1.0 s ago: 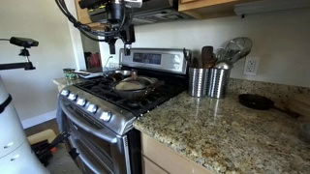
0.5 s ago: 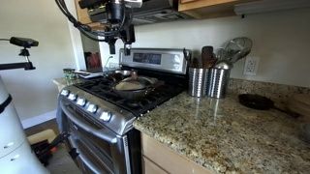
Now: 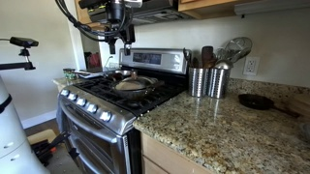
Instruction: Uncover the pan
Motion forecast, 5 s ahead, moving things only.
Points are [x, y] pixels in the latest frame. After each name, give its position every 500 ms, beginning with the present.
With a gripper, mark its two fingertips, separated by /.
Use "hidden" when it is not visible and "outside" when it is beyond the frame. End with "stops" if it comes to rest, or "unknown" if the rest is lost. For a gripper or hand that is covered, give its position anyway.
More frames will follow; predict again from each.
metal pan lid with brown knob: [135, 83] [135, 83] [135, 83] [135, 83] [135, 83] [135, 83] [135, 83] [135, 83] [135, 83] [135, 82] [135, 76]
gripper: [128, 55]/[114, 54] [130, 55]/[116, 54] [135, 59]/[121, 59] [138, 62]/[124, 62] [138, 65]/[124, 64] [139, 68]/[126, 67] [141, 70]/[128, 70] [142, 73]/[129, 74] [139, 75]/[130, 76] [138, 76]/[132, 77] [138, 70]/[132, 71]

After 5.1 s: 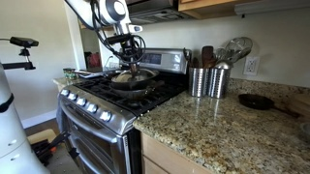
metal pan lid with brown knob: [135, 75] [145, 65] [161, 66] [173, 73] [183, 78] [190, 88] [197, 101] [200, 110] [203, 113] [202, 116] [199, 118]
gripper: [138, 68]/[132, 69] [147, 56]/[140, 57] [166, 58]/[159, 58] [183, 67]/[176, 67] [192, 72]/[185, 71] [194, 77]/[187, 76] [202, 93]/[194, 91] [203, 102]/[196, 100] [205, 105]/[198, 102] [205, 108]/[198, 105] [205, 107]/[195, 104]

